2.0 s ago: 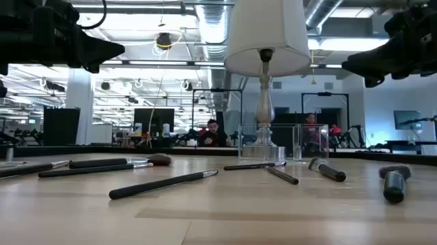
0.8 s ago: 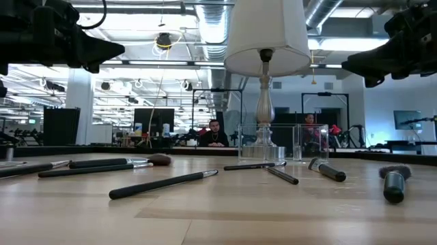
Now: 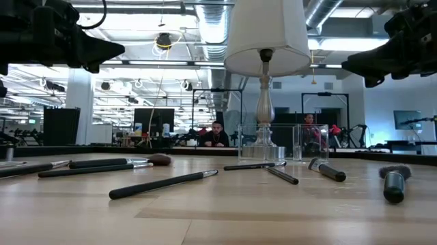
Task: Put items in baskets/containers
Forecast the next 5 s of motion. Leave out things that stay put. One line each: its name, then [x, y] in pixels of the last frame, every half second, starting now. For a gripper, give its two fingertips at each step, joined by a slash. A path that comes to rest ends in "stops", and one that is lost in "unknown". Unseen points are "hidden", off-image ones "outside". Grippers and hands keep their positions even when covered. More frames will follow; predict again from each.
angled makeup brush: [327, 170] [327, 170] [327, 170] [327, 170] [327, 170] [327, 170] [327, 170] [327, 170] [343, 169] [350, 157] [329, 127]
large fluffy powder brush: [395, 183] [395, 183] [395, 183] [395, 183] [395, 183] [395, 183] [395, 183] [395, 183] [404, 184] [412, 184] [410, 184]
robot's left gripper: [123, 50]/[122, 49] [123, 50]/[122, 49] [123, 48]/[123, 47] [138, 43]/[138, 37] [156, 60]/[159, 56] stops
robot's right gripper: [349, 62]/[343, 66] [349, 62]/[343, 66] [348, 61]/[342, 65] [350, 19]/[345, 26] [353, 6]/[347, 15] [308, 29]/[304, 45] [291, 78]/[301, 92] [302, 152]/[322, 158] [306, 173]/[321, 175] [312, 166]/[315, 166] [293, 60]/[294, 60]

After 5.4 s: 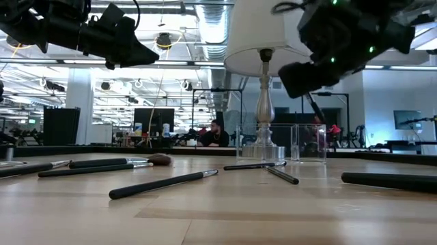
angled makeup brush: [312, 103] [304, 111] [296, 120] [294, 126] [296, 130] [298, 134] stops
large fluffy powder brush: [408, 183] [408, 183] [408, 183] [408, 183] [408, 183] [408, 183] [408, 183] [408, 183] [408, 183] [338, 122] [279, 72]
robot's right gripper: [299, 86]/[299, 86] [291, 75]/[292, 74] [280, 100]/[281, 100] [276, 106]/[280, 104] [255, 47]/[260, 54] outside outside outside outside [411, 111]/[411, 111] [290, 65]/[290, 64]

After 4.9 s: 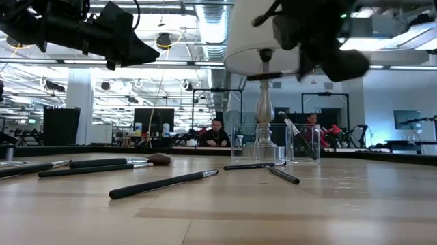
large fluffy powder brush: [283, 73] [276, 79] [270, 93] [269, 107] [269, 121] [270, 130] [276, 131] [281, 132] [281, 132] [281, 132] hidden
robot's left gripper: [155, 59]/[159, 55] [155, 59]/[159, 56] [155, 60]/[159, 56] [156, 60]/[159, 57] [156, 61]/[159, 57] [156, 61]/[159, 57] [163, 67]/[164, 57] [157, 70]/[156, 58] [135, 87]/[137, 79] [137, 86]/[139, 79] [139, 85]/[142, 78]
robot's right gripper: [299, 72]/[299, 72] [285, 64]/[285, 64] [274, 74]/[274, 74] [272, 84]/[272, 84] [273, 102]/[269, 101] [285, 107]/[274, 99] [292, 73]/[288, 64] [255, 55]/[253, 55] [238, 60]/[231, 61] [247, 121]/[238, 122] [261, 151]/[252, 151]

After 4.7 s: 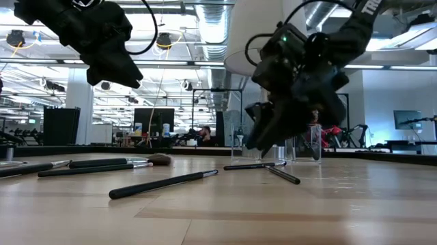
slim black eyeshadow brush: [255, 166] [255, 166] [252, 165] [253, 160] [248, 162] [241, 162] [232, 161] [224, 160] [220, 160] [202, 109] [197, 73]
robot's left gripper: [138, 86]/[140, 79] [140, 84]/[143, 77] [142, 82]/[145, 76] [148, 80]/[152, 73] [205, 114]/[208, 107] [223, 127]/[228, 125] [215, 148]/[221, 150] [215, 174]/[219, 177] [216, 167]/[216, 167] [211, 108]/[211, 107] [205, 65]/[205, 64]
robot's right gripper: [254, 148]/[245, 147] [263, 158]/[254, 158] [261, 177]/[256, 176] [257, 164]/[256, 164] [254, 159]/[254, 159] [256, 159]/[255, 159] [250, 142]/[246, 140] [256, 146]/[253, 144] [277, 132]/[273, 131] [258, 46]/[258, 50] [230, 59]/[232, 70]

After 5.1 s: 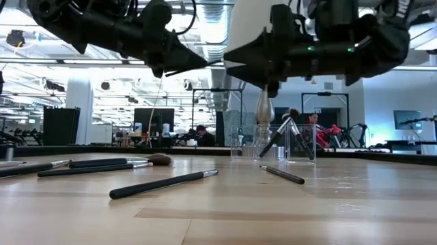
slim black eyeshadow brush: [197, 67] [199, 66] [198, 64] [204, 67] [249, 72] [259, 104] [255, 114] [252, 124] [249, 131] stops
robot's left gripper: [206, 63]/[206, 62] [206, 63]/[206, 63] [206, 61]/[206, 60] [206, 62]/[207, 59] [199, 42]/[201, 37] [198, 44]/[201, 40] [198, 48]/[200, 44] [194, 61]/[197, 57] stops
robot's right gripper: [221, 57]/[224, 70] [209, 50]/[210, 61] [210, 54]/[210, 55] [210, 57]/[210, 58] [253, 68]/[253, 68] [257, 95]/[258, 95] [243, 120]/[246, 119] [241, 99]/[248, 97] [265, 89]/[280, 94] [260, 153]/[278, 152] [269, 187]/[282, 186]

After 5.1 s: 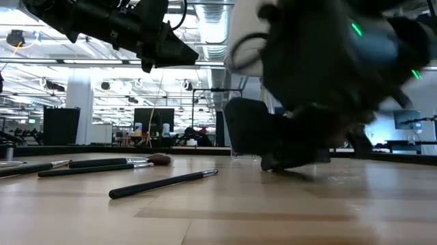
thin fine-tipped makeup brush: [288, 174] [298, 133] [297, 51] [314, 23] [333, 30] [344, 48] [344, 73] [339, 51] [299, 14] [254, 5] hidden
robot's left gripper: [194, 61]/[197, 57] [194, 61]/[197, 57] [211, 82]/[214, 77] [216, 85]/[219, 81] [214, 69]/[217, 65] [212, 73]/[215, 69] [212, 72]/[215, 69] [218, 60]/[219, 54] [251, 47]/[251, 38] [257, 35]/[257, 24] [210, 26]/[209, 18]
robot's right gripper: [273, 188]/[278, 187] [287, 160]/[288, 160] [274, 46]/[274, 46] [282, 16]/[282, 16] outside [328, 60]/[328, 60] [318, 70]/[319, 70] [316, 50]/[317, 50] [286, 10]/[287, 11] outside outside

